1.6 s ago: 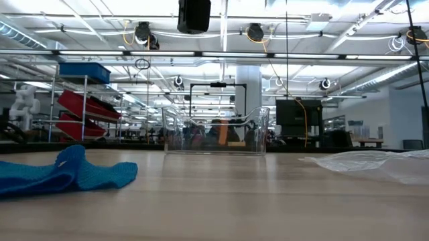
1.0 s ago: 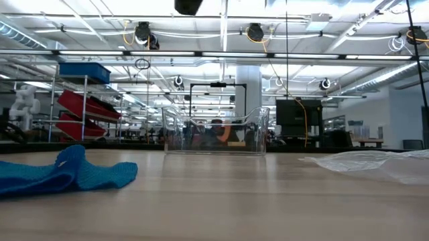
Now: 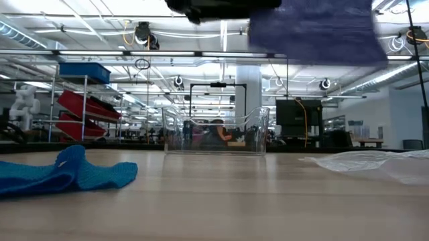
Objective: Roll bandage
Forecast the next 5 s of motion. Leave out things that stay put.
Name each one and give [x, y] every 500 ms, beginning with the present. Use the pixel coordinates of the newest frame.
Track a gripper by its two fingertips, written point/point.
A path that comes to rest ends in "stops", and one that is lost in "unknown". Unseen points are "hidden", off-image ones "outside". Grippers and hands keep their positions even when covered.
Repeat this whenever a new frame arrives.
robot's left gripper: [270, 6]/outside [276, 12]/[280, 6] outside outside outside outside outside outside outside outside outside

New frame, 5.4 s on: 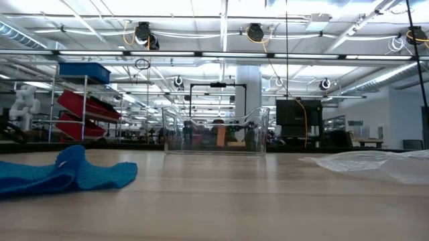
purple bandage roll: hidden hidden hidden hidden hidden hidden hidden hidden [268, 41] [256, 102] [254, 143]
robot's left gripper: outside outside outside outside outside outside outside outside [261, 20]/[261, 20] [258, 74]/[258, 74] [242, 113]/[242, 113]
robot's right gripper: outside outside outside outside outside outside outside outside [302, 48]/[302, 48] [287, 121]/[287, 121] [295, 162]/[295, 162]

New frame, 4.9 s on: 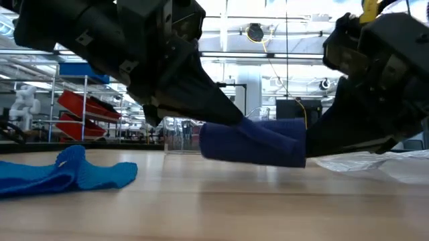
purple bandage roll: [253, 142] [256, 146] [267, 144] [274, 135] [272, 141] [269, 149] [269, 149] [269, 149] [269, 149] [271, 149] [273, 148]
robot's left gripper: [238, 114]/[238, 114] [246, 123]/[246, 122] [252, 115]/[252, 115] [253, 114]/[253, 114] [254, 113]/[254, 113] [253, 114]/[253, 114] [255, 114]/[255, 114] [254, 115]/[254, 115] [254, 115]/[254, 115] [255, 107]/[257, 103] [231, 129]/[232, 126]
robot's right gripper: [295, 159]/[295, 159] [295, 164]/[298, 169] [304, 164]/[310, 181] [330, 128]/[332, 147] [358, 158]/[354, 184] [357, 75]/[348, 108] [297, 86]/[297, 88] [285, 118]/[285, 118] [289, 128]/[289, 128] [295, 135]/[295, 135] [298, 133]/[298, 133]

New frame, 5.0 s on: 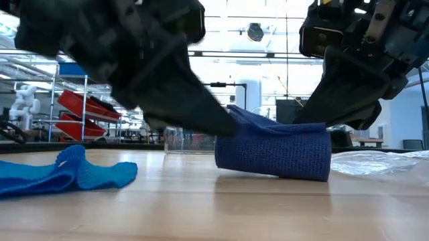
purple bandage roll: [273, 148] [270, 152] [272, 159] [273, 161] [274, 161] [276, 162] [267, 162] [260, 161] [252, 161] [247, 160] [246, 157]
robot's left gripper: [231, 129]/[232, 126] [210, 119]/[211, 118] [210, 118]/[212, 117] [224, 97]/[225, 95] [223, 99]/[224, 97] [227, 85]/[228, 82] [229, 88]/[231, 84] [230, 116]/[231, 115] [226, 139]/[228, 138] [222, 148]/[224, 148] [219, 152]/[221, 152]
robot's right gripper: [298, 133]/[298, 133] [304, 132]/[304, 132] [323, 151]/[323, 151] [275, 119]/[275, 119] [288, 156]/[288, 156] [306, 173]/[306, 173] [282, 171]/[282, 171] [267, 167]/[267, 167] [273, 170]/[273, 170] [313, 180]/[313, 180] [322, 154]/[321, 153]

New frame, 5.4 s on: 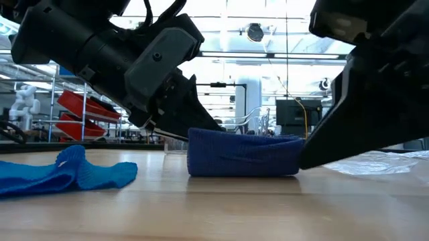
purple bandage roll: [245, 155] [245, 155] [245, 155] [247, 158] [249, 162] [251, 165] [252, 163] [254, 161] [257, 157] [265, 157] [262, 161]
robot's left gripper: [219, 152]/[221, 152] [219, 152]/[221, 152] [219, 152]/[221, 153] [219, 152]/[221, 152] [219, 152]/[221, 152] [227, 141]/[229, 141] [230, 133]/[232, 133] [232, 127]/[233, 126] [238, 107]/[238, 103] [242, 101]/[242, 97] [235, 116]/[235, 112]
robot's right gripper: [299, 163]/[300, 159] [295, 153]/[296, 151] [292, 163]/[292, 163] [360, 216]/[360, 216] [286, 111]/[286, 111] [255, 122]/[255, 122] [263, 126]/[263, 126] [262, 127]/[262, 127] [277, 132]/[277, 132] [293, 129]/[293, 129] [290, 146]/[290, 146]

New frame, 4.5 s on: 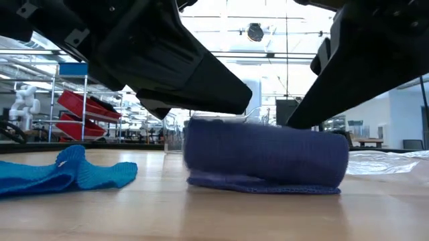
purple bandage roll: [265, 157] [262, 161] [259, 165] [259, 166] [249, 164] [229, 159] [214, 154] [244, 155] [230, 155] stops
robot's left gripper: [242, 101]/[242, 97] [235, 116]/[235, 112] [232, 102]/[232, 97] [187, 76]/[178, 64] [192, 159]/[190, 159] [211, 154]/[211, 154] [202, 105]/[203, 104] [196, 77]/[197, 75] [206, 73]/[207, 72] [216, 57]/[217, 55] [217, 58]/[217, 57]
robot's right gripper: [293, 129]/[293, 129] [290, 146]/[290, 146] [304, 62]/[300, 74] [414, 145]/[371, 150] [292, 195]/[290, 193] [253, 195]/[253, 194] [231, 176]/[231, 176] [279, 171]/[279, 171] [346, 141]/[345, 135] [349, 119]/[345, 116] [359, 154]/[353, 151]

